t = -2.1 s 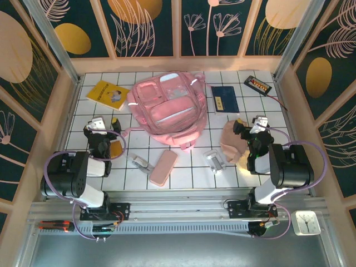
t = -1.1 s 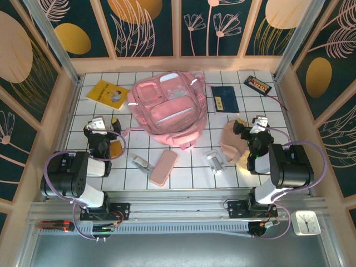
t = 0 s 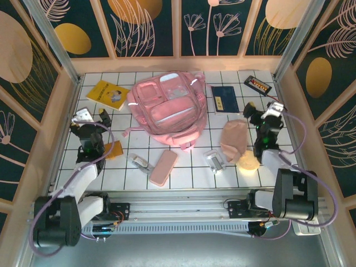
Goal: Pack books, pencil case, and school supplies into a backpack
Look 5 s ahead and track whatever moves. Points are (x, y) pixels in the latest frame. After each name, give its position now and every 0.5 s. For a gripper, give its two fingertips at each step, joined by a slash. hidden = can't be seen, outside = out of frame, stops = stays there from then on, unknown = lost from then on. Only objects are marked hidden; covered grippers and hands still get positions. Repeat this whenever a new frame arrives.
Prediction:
pink backpack: (168, 108) (168, 108) (168, 108) (168, 108) (168, 108) (168, 108) (168, 108) (165, 112) (161, 116) (158, 118) (156, 120)
robot's left gripper: (79, 119)/(98, 110) (101, 107)/(120, 101) (148, 108)/(167, 113) (168, 109)/(183, 119) (174, 108)/(188, 119) (176, 112)/(188, 122) (183, 118)/(183, 118) (180, 112)/(180, 112) (157, 113)/(157, 113) (153, 113)/(153, 113) (151, 112)/(151, 112)
robot's right gripper: (252, 102)/(271, 109) (239, 91)/(254, 100) (198, 101)/(211, 108) (196, 100)/(210, 107) (199, 100)/(212, 108) (199, 100)/(213, 108) (200, 100)/(213, 108) (203, 99)/(216, 107) (202, 108)/(212, 102) (191, 122)/(196, 113) (190, 123)/(194, 113)

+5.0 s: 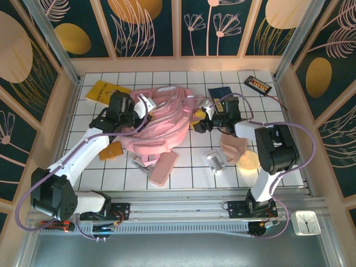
pink backpack: (156, 120) (155, 120) (155, 120) (155, 120) (157, 120) (161, 119) (166, 113) (168, 109) (166, 107) (167, 111) (169, 115)
robot's left gripper: (151, 113)/(151, 113) (150, 111)/(150, 111) (149, 112)/(149, 112) (149, 112)/(149, 112) (146, 110)/(146, 110) (157, 109)/(157, 109) (169, 103)/(169, 103) (172, 95)/(172, 95) (173, 92)/(173, 92) (175, 96)/(176, 96) (172, 102)/(172, 102)
robot's right gripper: (190, 123)/(194, 114) (189, 120)/(193, 112) (190, 116)/(193, 110) (191, 114)/(192, 113) (193, 117)/(194, 116) (193, 123)/(193, 123) (189, 125)/(189, 125) (197, 113)/(197, 113) (185, 119)/(186, 119) (175, 122)/(180, 123) (201, 116)/(208, 119)

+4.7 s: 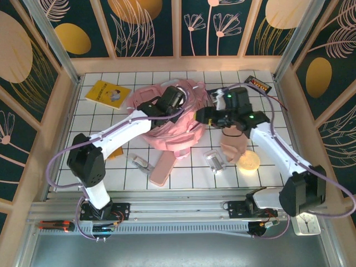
pink backpack: (168, 114) (169, 115) (170, 115) (166, 107) (162, 105) (162, 104) stops
robot's left gripper: (173, 104)/(173, 104) (173, 103)/(173, 103) (172, 104)/(172, 104) (151, 79)/(167, 85) (158, 94)/(168, 96) (160, 100)/(168, 101) (161, 101)/(170, 101) (160, 96)/(168, 97) (158, 99)/(166, 100) (156, 100)/(163, 101) (156, 101)/(162, 101)
robot's right gripper: (193, 116)/(199, 118) (198, 116)/(205, 120) (193, 109)/(193, 109) (181, 89)/(181, 89) (173, 87)/(174, 87) (174, 87)/(174, 87) (175, 88)/(175, 88) (170, 82)/(171, 82) stops

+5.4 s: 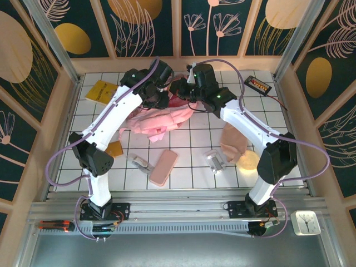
pink backpack: (160, 105) (160, 105) (165, 107) (172, 108) (169, 107) (170, 107) stops
robot's left gripper: (158, 103)/(161, 103) (156, 103)/(156, 103) (129, 107)/(129, 107) (136, 102)/(142, 100) (159, 112)/(167, 111) (154, 119)/(163, 119) (156, 118)/(156, 118) (137, 117)/(137, 117) (149, 97)/(170, 103) (161, 94)/(168, 97) (163, 91)/(164, 91)
robot's right gripper: (169, 86)/(169, 86) (170, 87)/(170, 87) (185, 91)/(185, 91) (184, 87)/(185, 87) (179, 87)/(179, 87) (176, 87)/(176, 87) (178, 87)/(178, 87) (190, 85)/(190, 85) (182, 85)/(182, 85) (176, 84)/(177, 84) (182, 106)/(188, 108)

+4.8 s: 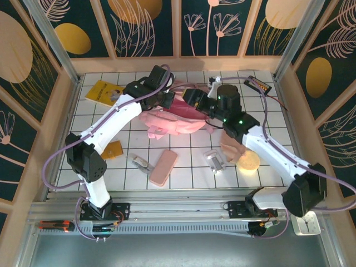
pink backpack: (174, 107) (170, 104) (166, 104) (167, 106) (168, 108) (164, 111) (162, 110) (172, 108) (176, 109) stops
robot's left gripper: (166, 96)/(166, 96) (164, 87)/(164, 87) (159, 82)/(159, 82) (160, 89)/(161, 89) (163, 93)/(163, 93) (156, 100)/(169, 99) (129, 116)/(149, 114) (132, 131)/(145, 132) (149, 130)/(158, 133) (152, 125)/(160, 128) (155, 125)/(159, 127)
robot's right gripper: (182, 92)/(190, 96) (176, 120)/(184, 120) (181, 131)/(190, 131) (172, 115)/(182, 113) (171, 86)/(177, 94) (169, 83)/(169, 83) (163, 80)/(163, 81) (181, 80)/(181, 80) (183, 81)/(184, 81) stops

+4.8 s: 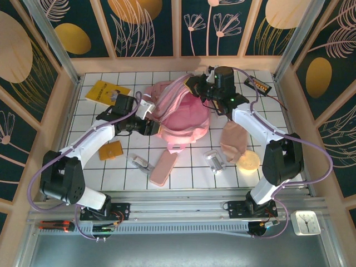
robot's left gripper: (153, 125)/(160, 127) (157, 126)/(157, 126) (157, 124)/(157, 124) (156, 126)/(156, 126) (145, 122)/(145, 122) (129, 118)/(129, 118) (117, 101)/(136, 102) (150, 91)/(167, 104) (156, 89)/(160, 92) (158, 88)/(159, 88) (161, 87)/(162, 88)
robot's right gripper: (184, 81)/(184, 82) (185, 81)/(185, 81) (184, 83)/(188, 89) (178, 96)/(178, 97) (190, 96)/(190, 97) (187, 91)/(187, 92) (187, 81)/(187, 81) (176, 81)/(176, 81) (172, 80)/(173, 82) (230, 86)/(234, 96) (240, 101)/(244, 110)

